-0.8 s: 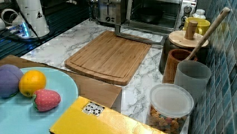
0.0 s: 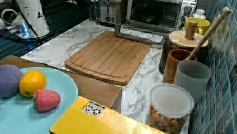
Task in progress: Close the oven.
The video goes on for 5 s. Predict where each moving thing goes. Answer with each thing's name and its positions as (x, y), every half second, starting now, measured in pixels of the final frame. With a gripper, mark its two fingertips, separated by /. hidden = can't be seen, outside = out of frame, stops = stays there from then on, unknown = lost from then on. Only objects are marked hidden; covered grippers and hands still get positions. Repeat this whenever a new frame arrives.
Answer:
toaster oven glass door: (143, 32) (143, 32) (143, 32) (143, 32) (143, 32) (143, 32) (143, 32) (143, 32) (143, 31) (145, 29) (146, 27)
robot gripper: outside outside outside (122, 24)/(132, 26) (123, 30)/(133, 31) (125, 36)/(134, 36) (125, 37)/(132, 37) (124, 35)/(130, 36) (126, 33)/(130, 34) (130, 30)/(133, 31) (134, 27)/(137, 27)

